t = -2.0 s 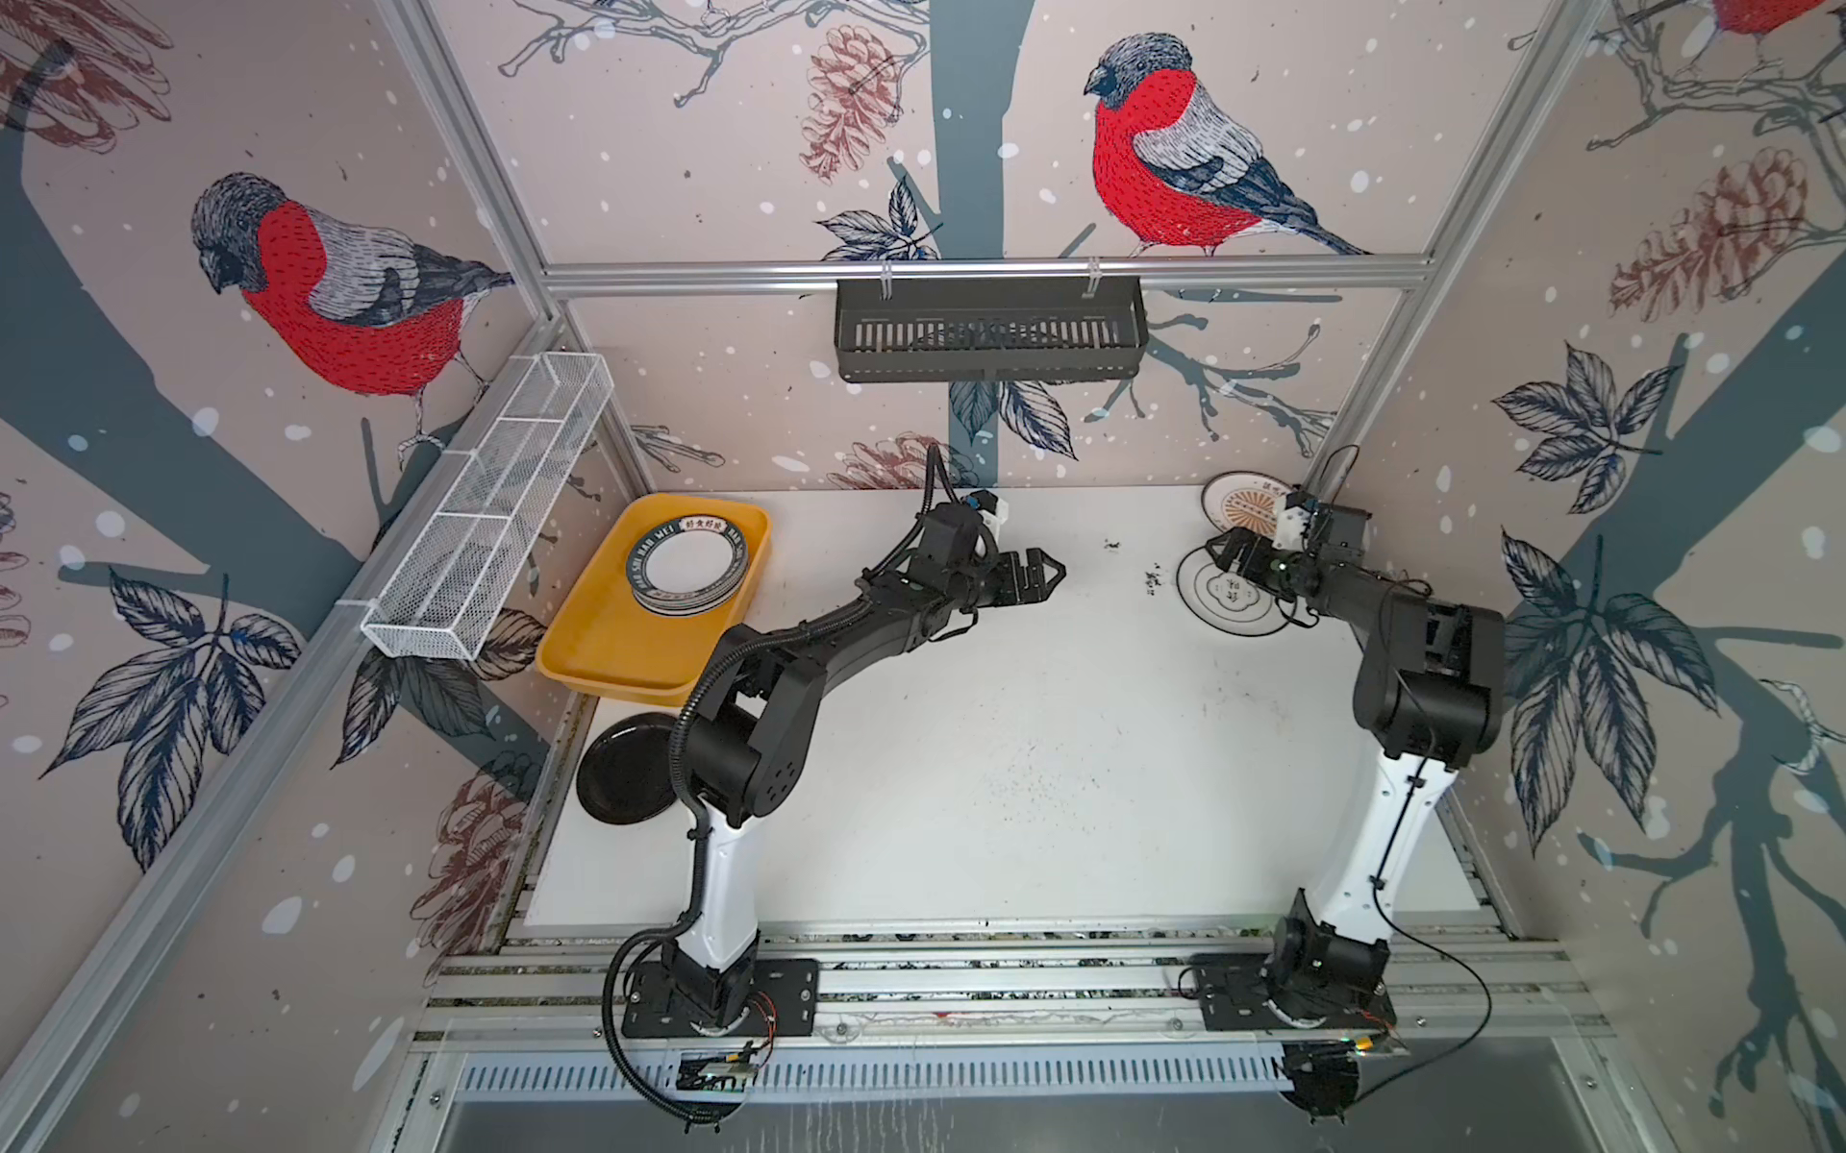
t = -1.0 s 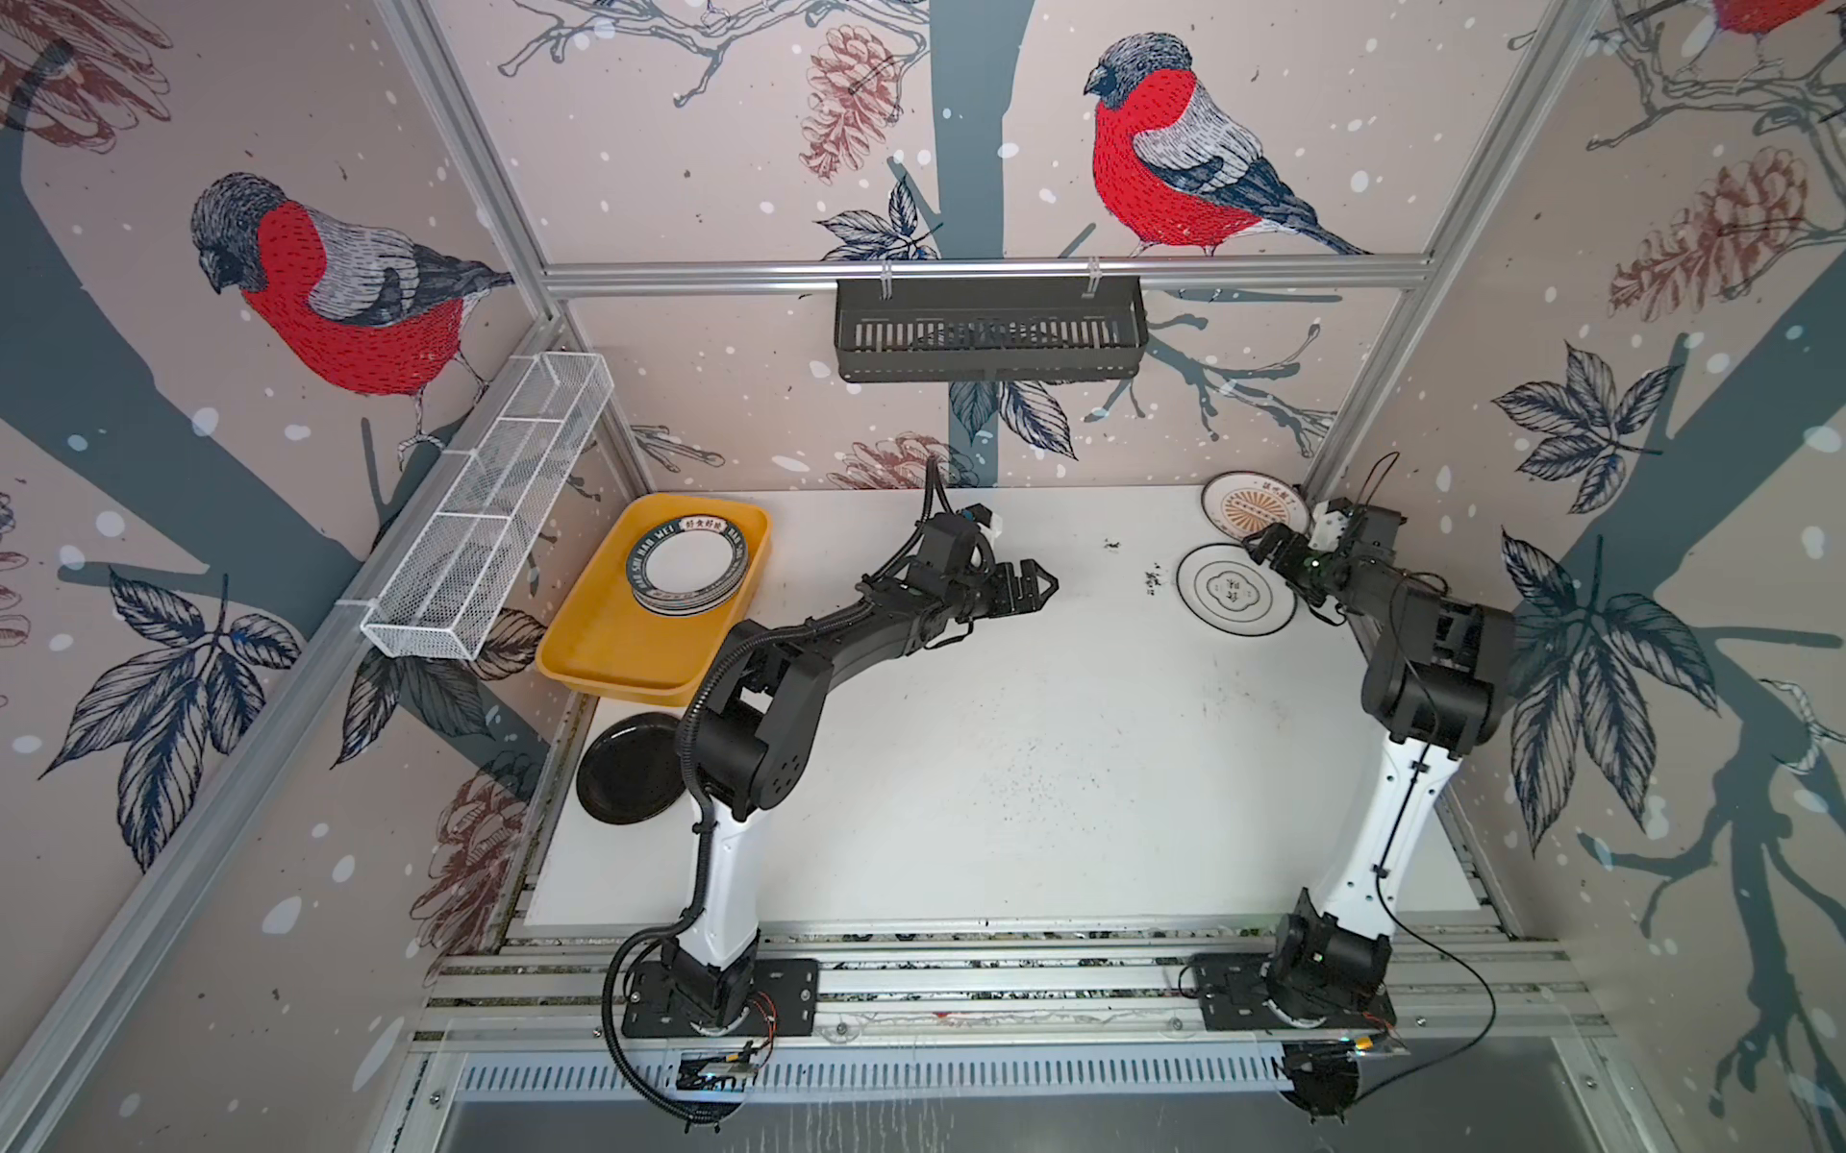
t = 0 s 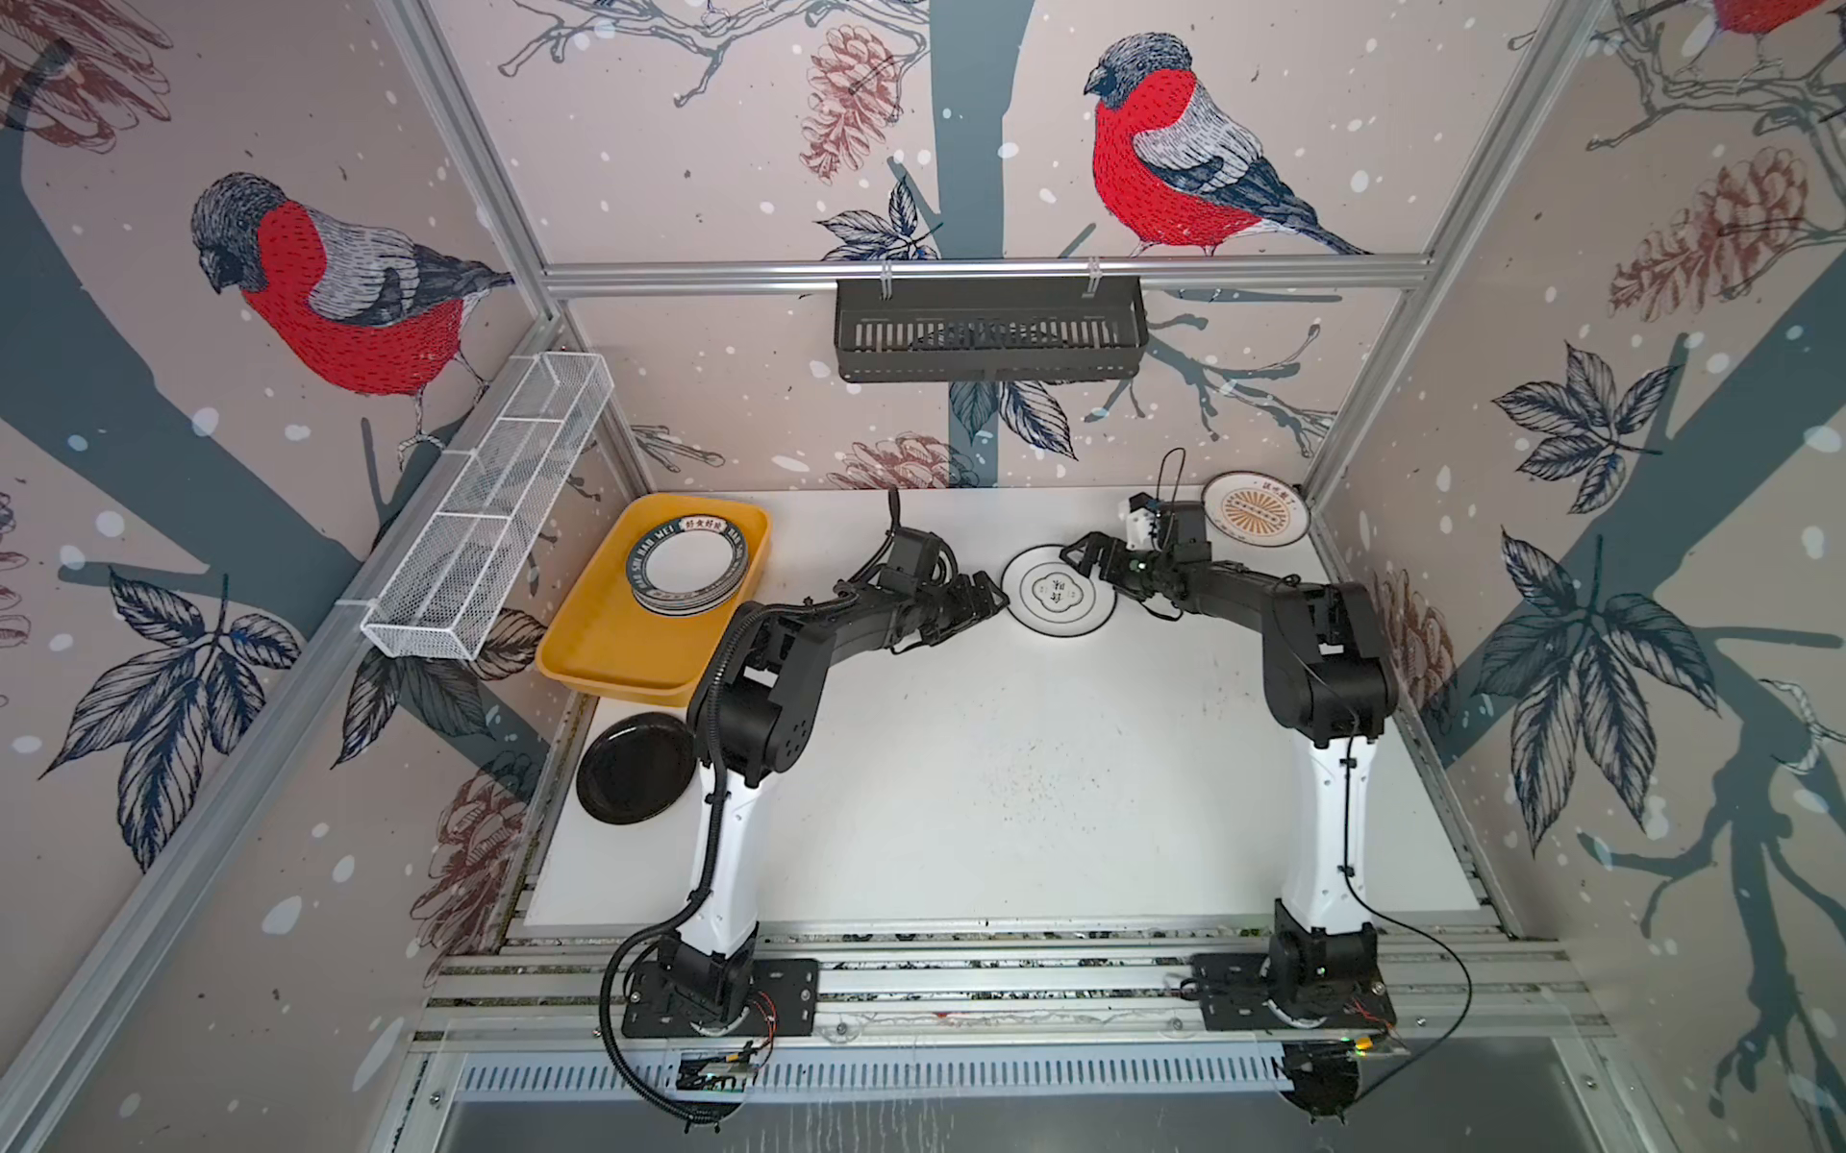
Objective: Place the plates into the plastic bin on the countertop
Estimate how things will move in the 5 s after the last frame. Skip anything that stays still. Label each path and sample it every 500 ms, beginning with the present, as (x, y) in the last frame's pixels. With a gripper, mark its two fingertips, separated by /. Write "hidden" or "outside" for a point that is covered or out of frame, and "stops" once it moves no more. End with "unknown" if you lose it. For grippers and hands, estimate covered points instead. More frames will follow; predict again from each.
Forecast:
white plate with dark rings: (1058, 591) (1021, 595) (1002, 601) (965, 603) (871, 581) (773, 577) (714, 565) (684, 553) stops
robot's left gripper: (967, 622)/(1007, 600) (958, 610)/(986, 590) (958, 610)/(961, 608) (921, 610)/(923, 608) (820, 602)/(821, 599) (725, 608)/(726, 606) (665, 610)/(665, 607) (646, 591)/(646, 587) stops
robot's right gripper: (1064, 551)/(1099, 568) (1021, 560)/(1054, 576) (1017, 566)/(1051, 584) (1037, 530)/(1075, 544) (975, 553)/(1023, 553) (893, 579)/(946, 551) (896, 582)/(950, 552) (922, 575)/(982, 550) (937, 571)/(999, 553) (949, 564)/(1011, 549) (949, 562)/(1010, 548)

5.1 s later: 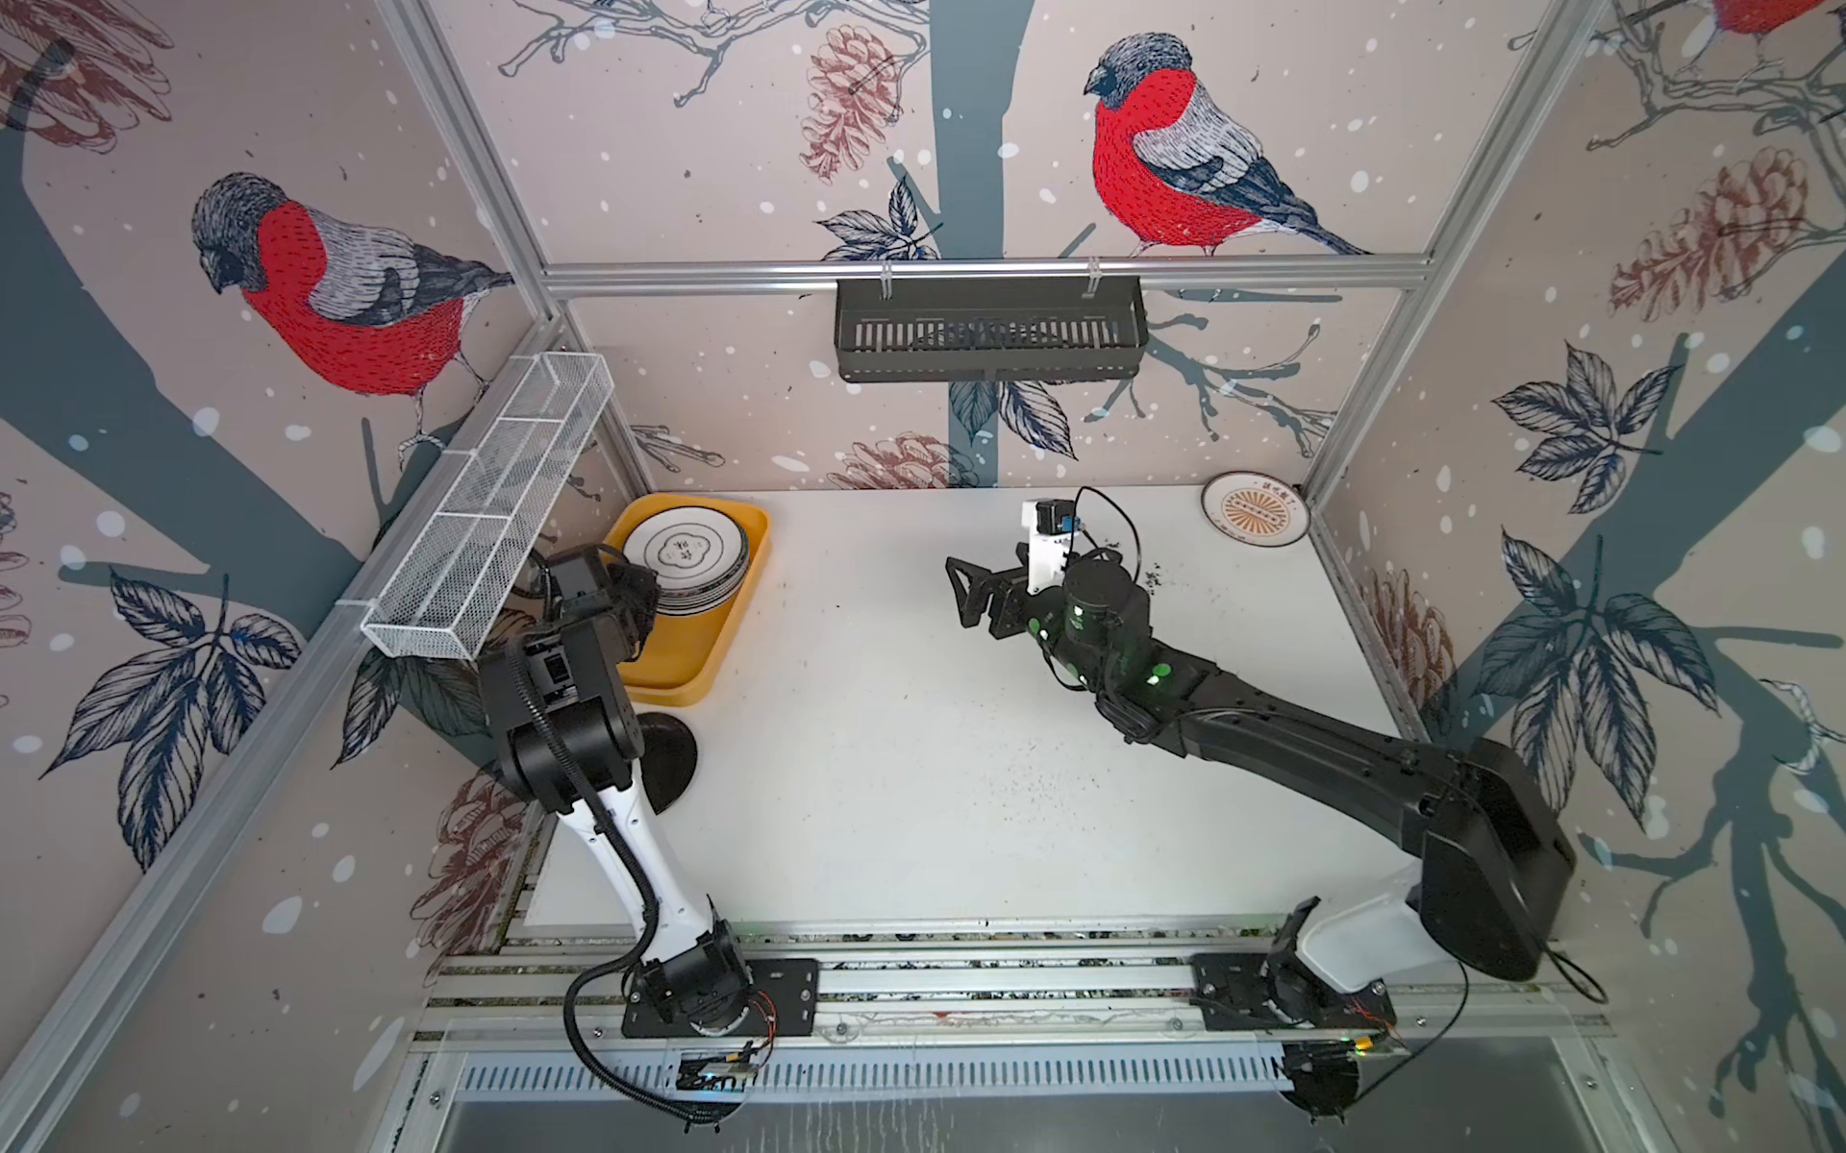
robot's left gripper: (652, 582)/(652, 579) (652, 585)/(654, 575) (649, 586)/(654, 567) (651, 588)/(659, 561) (649, 594)/(662, 554) (643, 613)/(662, 565) (684, 622)/(714, 572) (735, 584)/(781, 545) (844, 524)/(902, 514) (995, 569)/(1049, 572) (1074, 571)/(1133, 592)
robot's right gripper: (950, 561)/(1011, 547) (949, 563)/(1010, 549) (953, 568)/(1014, 556) (992, 554)/(1054, 547) (1064, 547)/(1128, 551) (1085, 550)/(1148, 558) (1114, 543)/(1172, 557) (1126, 525)/(1181, 547) (1158, 521)/(1208, 553) (1180, 538)/(1223, 578) (1225, 522)/(1253, 571)

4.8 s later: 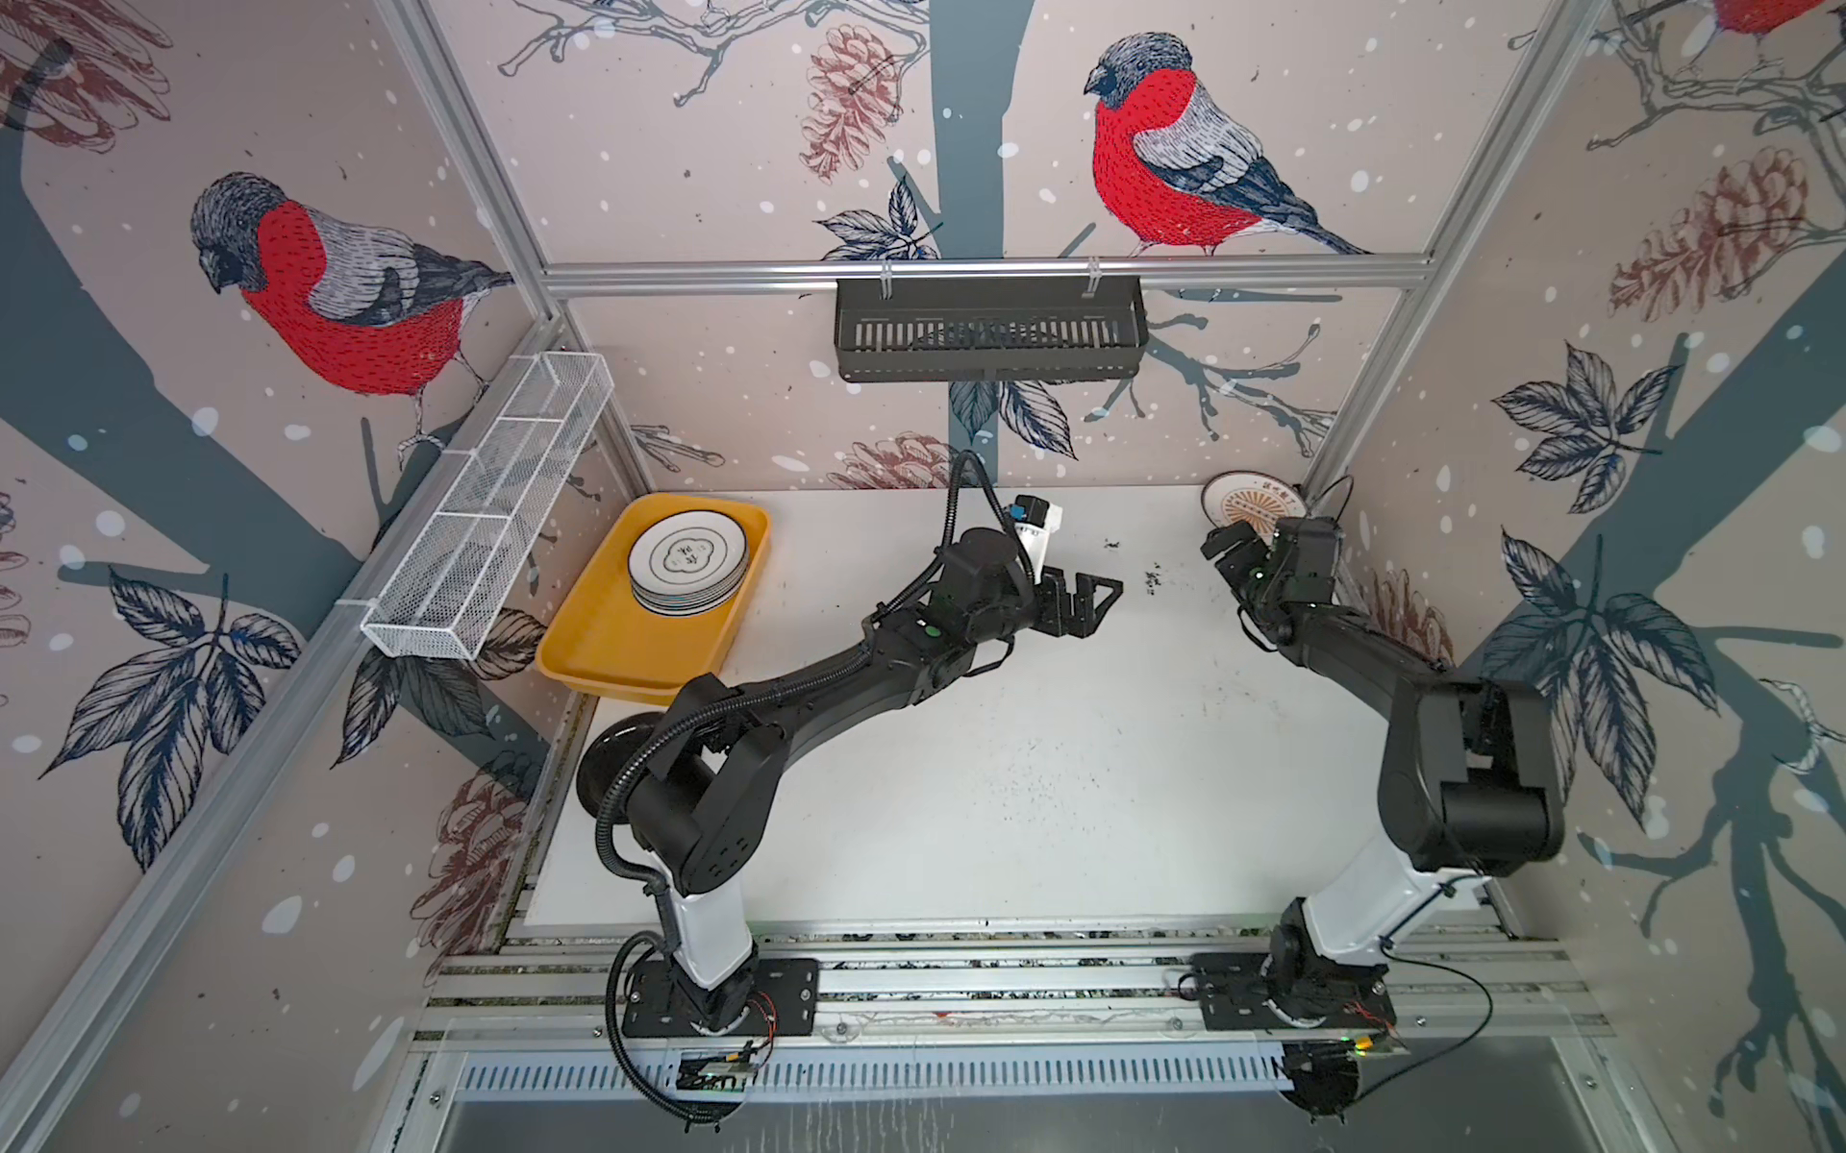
orange sunburst plate: (1255, 507) (1255, 507) (1255, 507) (1255, 507) (1255, 506) (1255, 504) (1250, 509) (1249, 522) (1228, 555) (1165, 560) (1082, 565)
robot's left gripper: (1064, 574)/(1120, 587) (1076, 571)/(1137, 598) (1073, 574)/(1135, 602) (1073, 574)/(1134, 602) (1068, 573)/(1131, 600) (1056, 580)/(1119, 606) (1047, 583)/(1111, 608) (1044, 587)/(1108, 611) (1039, 594)/(1102, 618) (1019, 593)/(1081, 606) (945, 584)/(1001, 577)
robot's right gripper: (1214, 530)/(1247, 577) (1244, 522)/(1267, 572) (1264, 519)/(1276, 571) (1264, 511)/(1273, 558) (1266, 507)/(1271, 542) (1266, 527)/(1266, 541) (1264, 542)/(1263, 544) (1266, 552)/(1266, 554) (1255, 584)/(1255, 586) (1201, 588)/(1202, 590) (1081, 584)/(1082, 585)

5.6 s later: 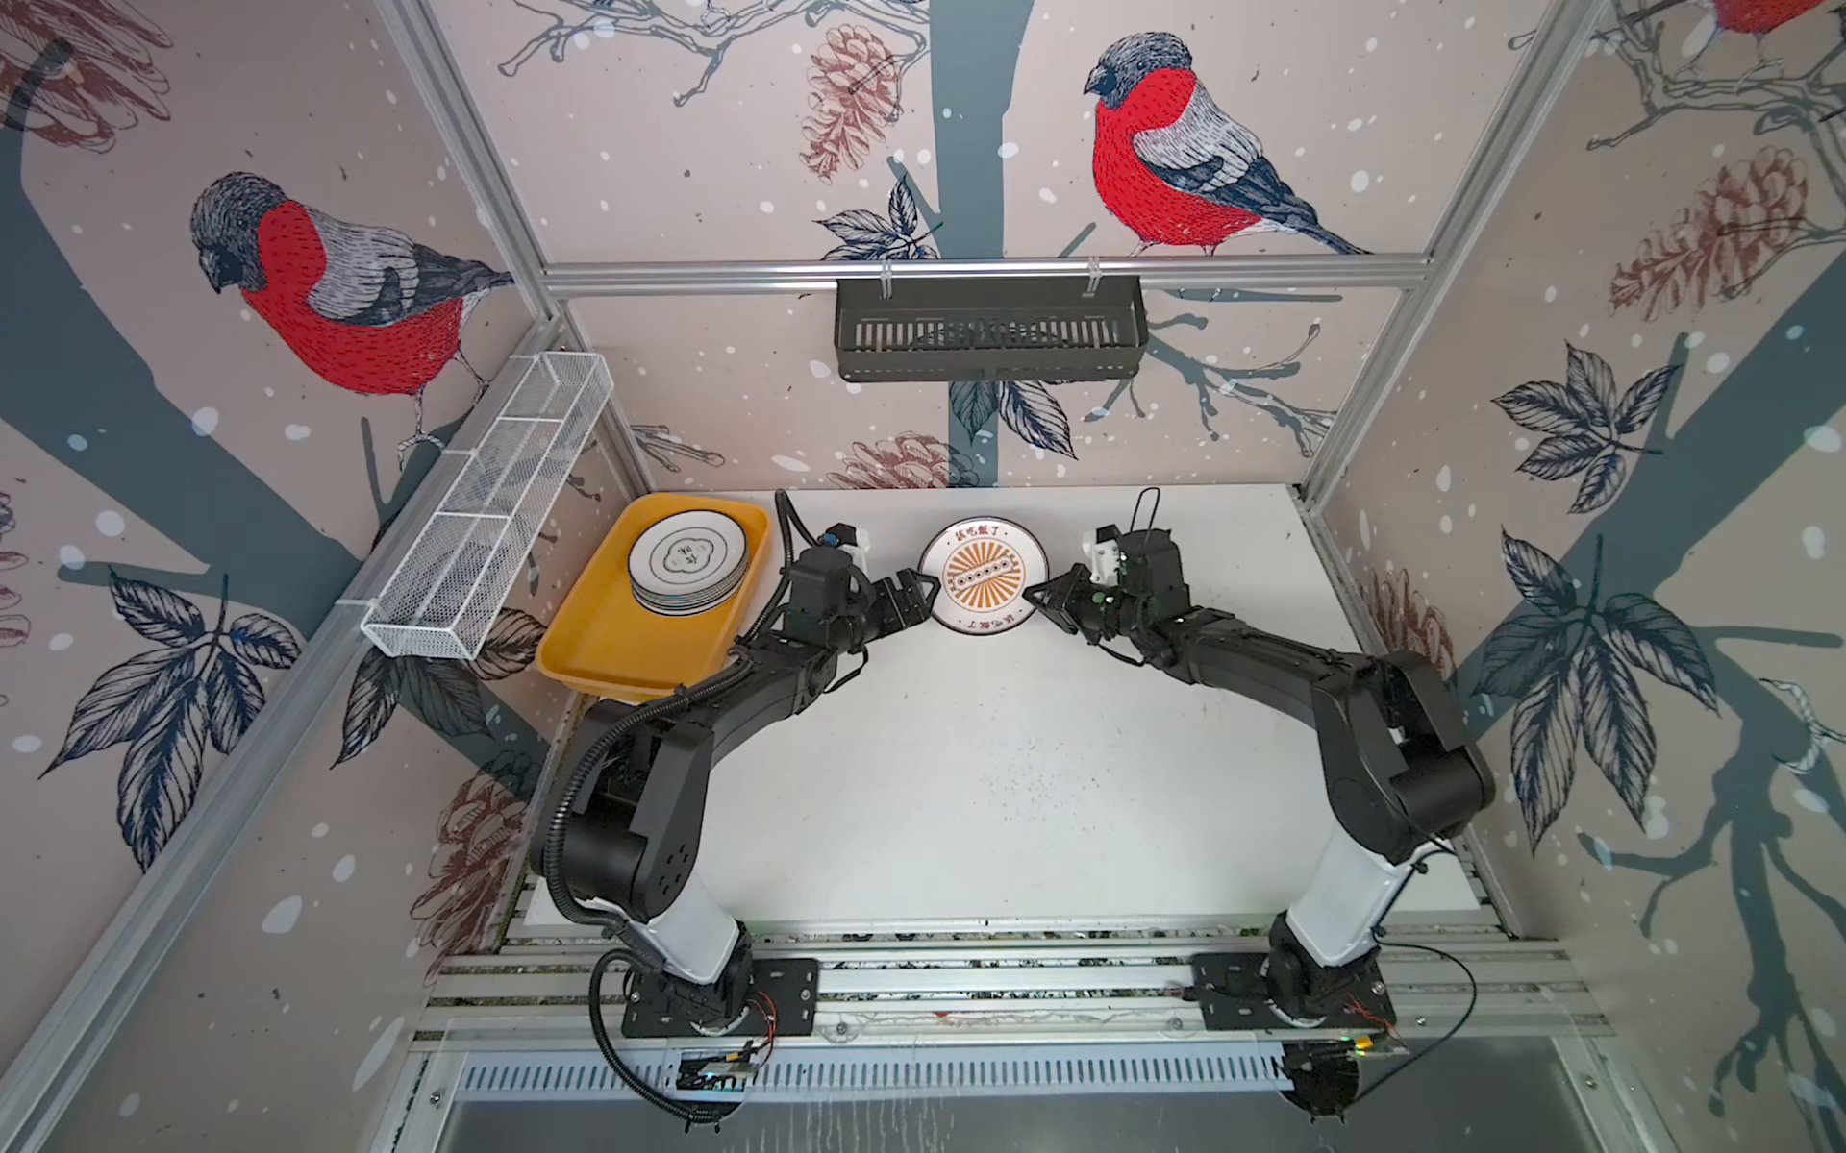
orange sunburst plate: (984, 574) (975, 571) (975, 571) (975, 571) (972, 563) (961, 557) (918, 556) (852, 556) (778, 556) (717, 559) (683, 557)
robot's left gripper: (893, 602)/(938, 583) (908, 600)/(933, 586) (924, 593)/(928, 590) (925, 588)/(927, 587) (920, 581)/(922, 580) (909, 578)/(911, 577) (878, 577)/(879, 575) (790, 581)/(791, 578) (733, 591)/(734, 588) (686, 604)/(686, 601) (654, 604)/(654, 600)
robot's right gripper: (1026, 590)/(1027, 591) (1019, 587)/(1019, 588) (1019, 586)/(1020, 588) (1011, 569)/(1029, 594) (1013, 557)/(1038, 584) (1017, 555)/(1048, 577) (1040, 557)/(1077, 580) (1049, 553)/(1086, 576) stops

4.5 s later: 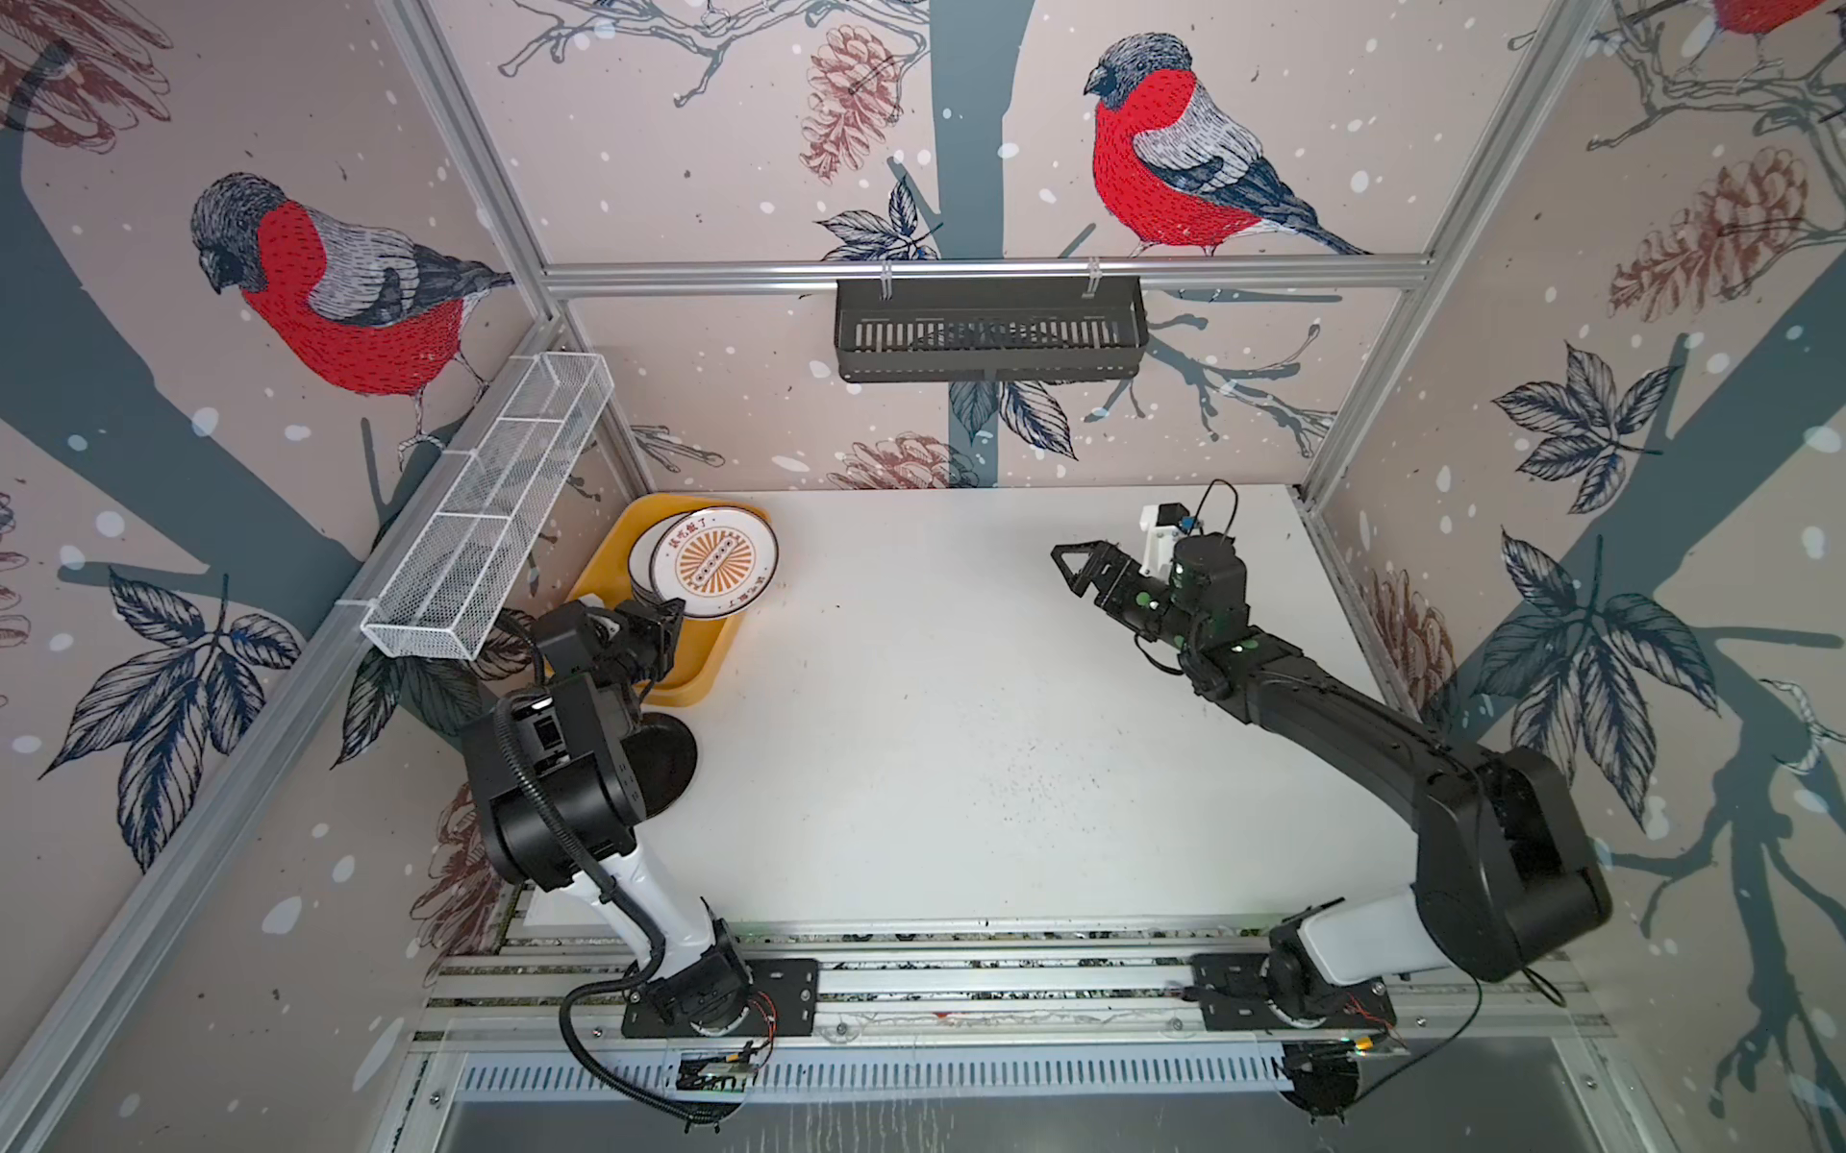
orange sunburst plate: (712, 559) (681, 556) (672, 552) (673, 551) (679, 549) stops
robot's left gripper: (683, 604)/(683, 601) (653, 602)/(653, 599) (640, 595)/(640, 592) (649, 591)/(649, 587) (650, 588)/(651, 577) (652, 587)/(657, 571) (653, 581)/(662, 563) (651, 588)/(666, 563) (646, 602)/(673, 559) (659, 605)/(688, 554) (666, 608)/(697, 558)

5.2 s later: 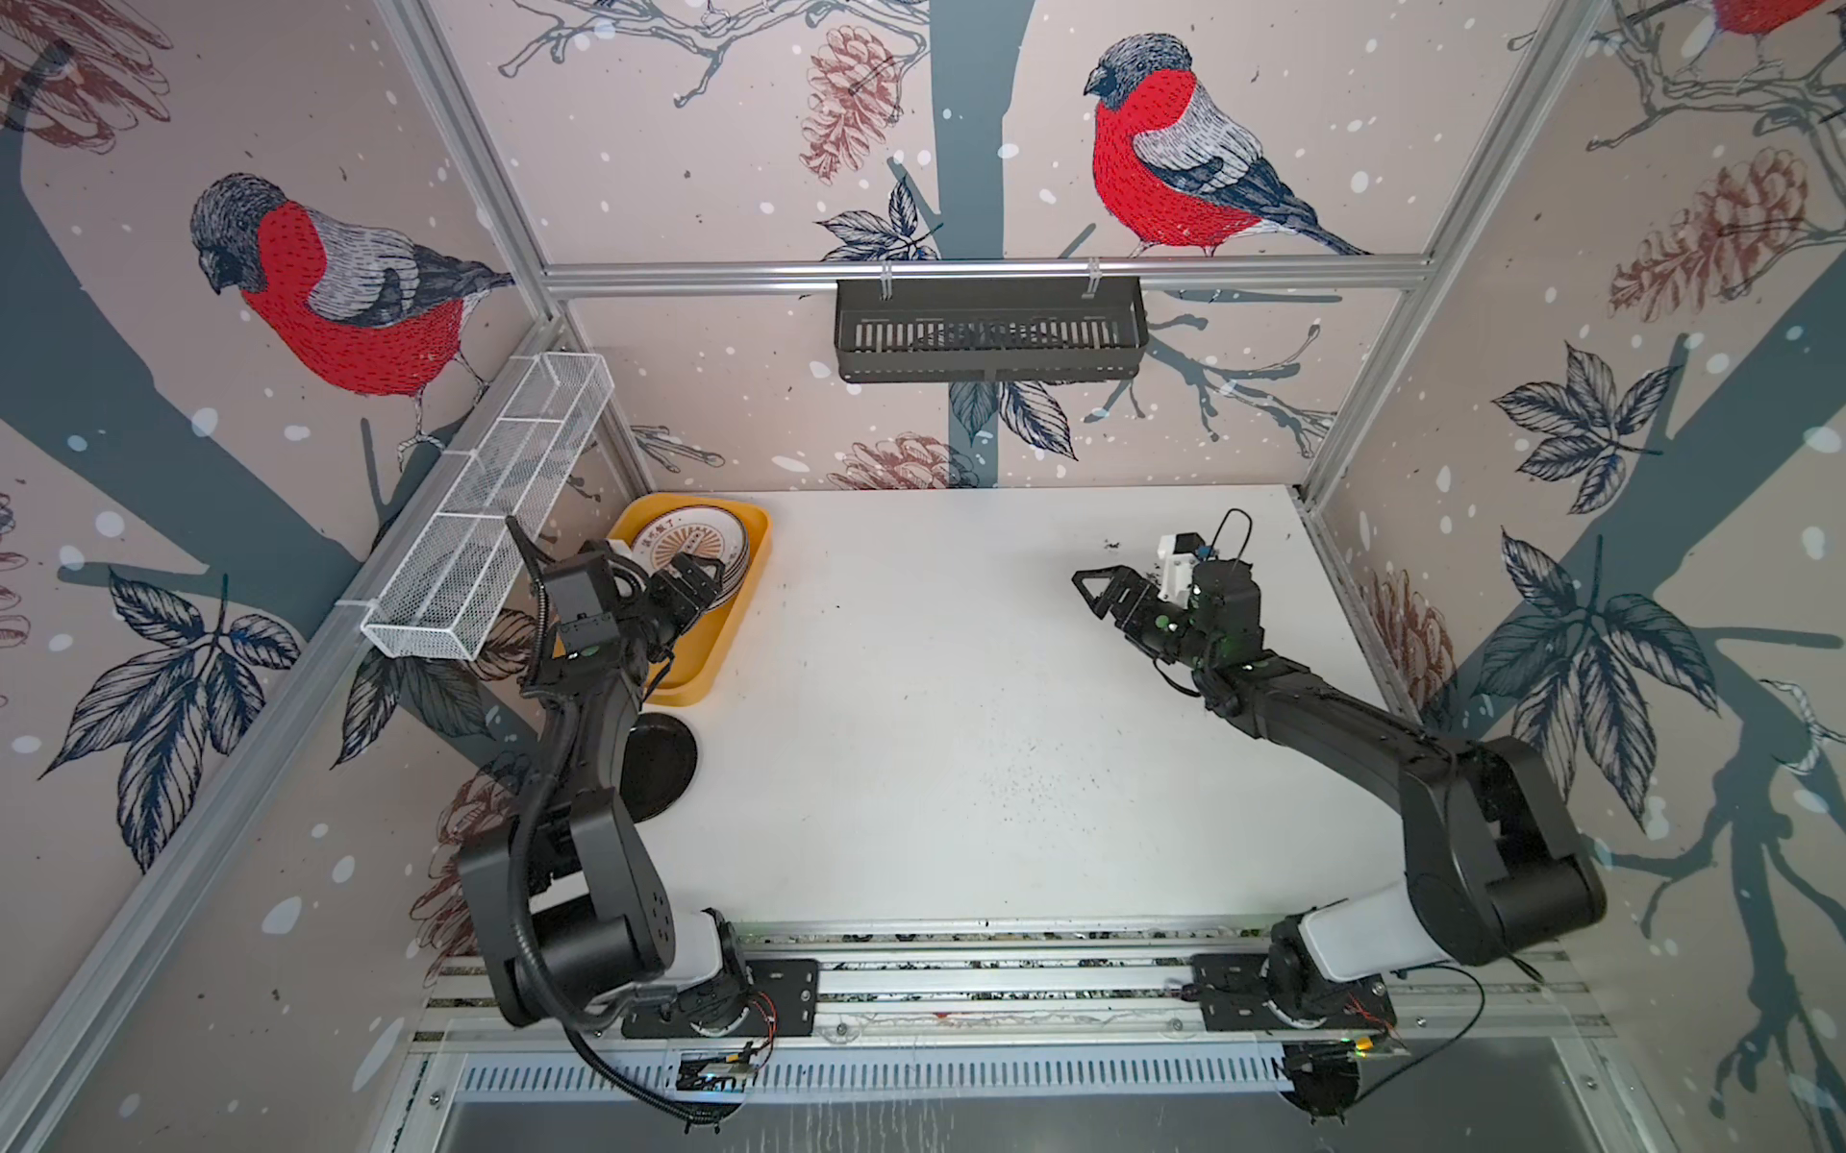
black plate: (637, 767) (637, 767) (637, 767) (637, 767) (637, 767) (637, 767) (638, 766) (642, 757) (625, 736) (616, 705) (632, 692)
robot's left gripper: (681, 610)/(718, 564) (647, 690)/(698, 637) (597, 795)/(635, 722) (606, 859)/(621, 781) (620, 860)/(629, 788) (627, 835)/(631, 786) (634, 825)/(635, 806) (631, 813)/(631, 809) (607, 792)/(607, 788) (592, 763)/(593, 759) (619, 730)/(619, 727)
robot's right gripper: (1075, 575)/(1107, 602) (1054, 577)/(1083, 599) (1040, 572)/(1068, 593) (1033, 564)/(1061, 586) (1039, 562)/(1066, 585) (1046, 561)/(1073, 587) (1061, 562)/(1088, 590) stops

